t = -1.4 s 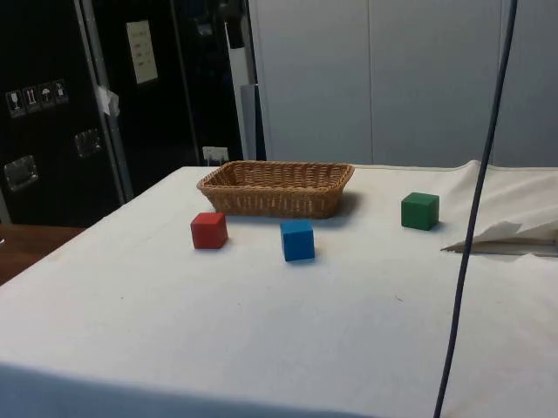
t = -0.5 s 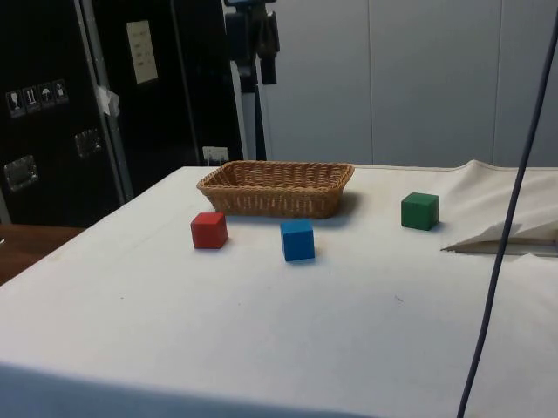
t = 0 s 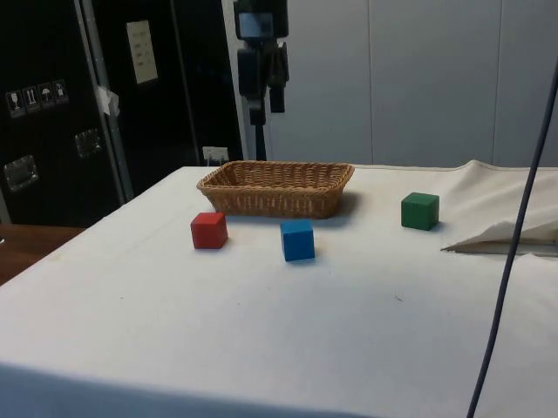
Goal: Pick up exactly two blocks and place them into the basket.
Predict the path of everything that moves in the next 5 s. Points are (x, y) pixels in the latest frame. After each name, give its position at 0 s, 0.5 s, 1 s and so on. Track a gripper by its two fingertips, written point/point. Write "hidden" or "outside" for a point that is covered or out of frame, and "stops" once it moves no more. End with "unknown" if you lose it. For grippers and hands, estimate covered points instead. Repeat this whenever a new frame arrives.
blue block: (297, 240) (297, 240) (297, 240) (297, 240) (297, 240) (297, 240) (296, 228) (294, 213) (292, 198) (294, 176) (300, 159)
black robot gripper: (258, 125)/(278, 112) (263, 153)/(281, 138) (268, 182)/(284, 165) (274, 208)/(287, 189) (287, 226)/(294, 206) (299, 243)/(301, 223) (300, 237)/(301, 219) (299, 226)/(299, 209) (298, 214)/(298, 199) (300, 191)/(300, 178) (306, 172)/(306, 162)

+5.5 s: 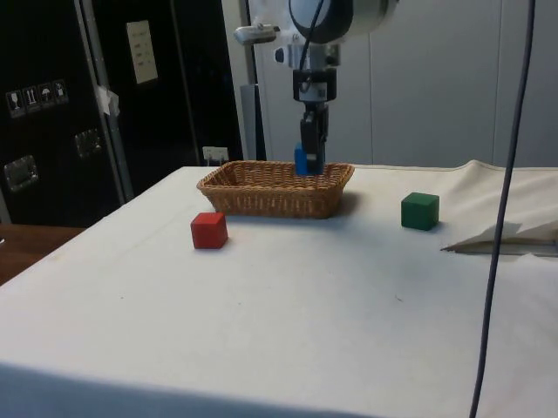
blue block: (310, 159) (314, 166) (313, 179) (310, 176) (311, 184) stops
black robot gripper: (314, 172)/(317, 163) (317, 179)/(323, 170) (316, 192)/(322, 181) (312, 186)/(318, 176) (307, 182)/(322, 167) (293, 168)/(309, 155) (279, 157)/(296, 145) (267, 153)/(284, 139) (253, 158)/(270, 142) (233, 168)/(249, 153) (211, 185)/(231, 168)

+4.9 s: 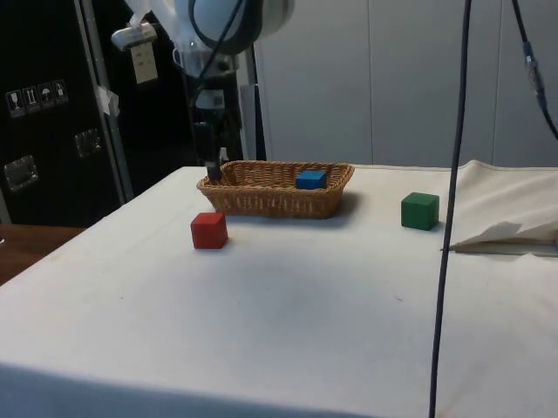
black robot gripper: (214, 180)/(234, 165) (199, 203)/(218, 183) (188, 225)/(206, 202) (193, 240)/(209, 217) (196, 246)/(209, 224) (199, 246)/(207, 230) (193, 223)/(201, 211) (191, 203)/(199, 192) (188, 201)/(198, 188) (184, 203)/(198, 187) (180, 205)/(197, 186)

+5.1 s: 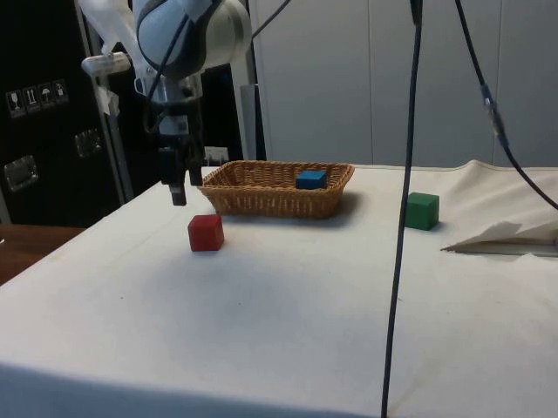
red block: (206, 233) (206, 233) (205, 235) (202, 239) (199, 230) (196, 205) (197, 176) (201, 155) (212, 151) (225, 156) (235, 160)
black robot gripper: (180, 206)/(197, 185) (187, 225)/(203, 206) (192, 243)/(207, 223) (196, 255)/(206, 237) (194, 247)/(203, 233) (192, 221)/(201, 209) (192, 191)/(201, 181) (196, 170)/(206, 161) (206, 165)/(215, 157) (220, 171)/(229, 161) (230, 176)/(239, 165)

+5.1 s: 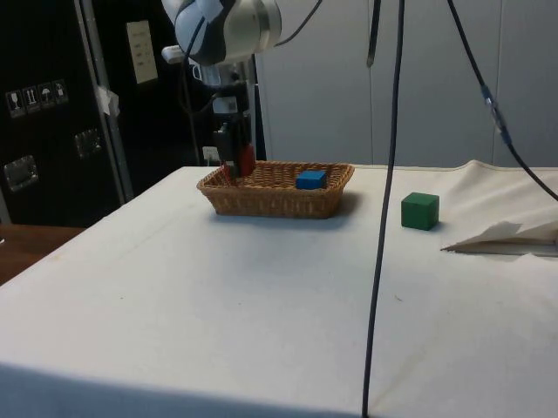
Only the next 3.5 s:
red block: (237, 161) (248, 174) (252, 181) stops
black robot gripper: (232, 177)/(242, 166) (242, 189)/(252, 179) (241, 192)/(261, 179) (240, 178)/(261, 167) (233, 158)/(256, 150) (218, 135)/(244, 129) (202, 135)/(228, 129) (191, 139)/(219, 133)

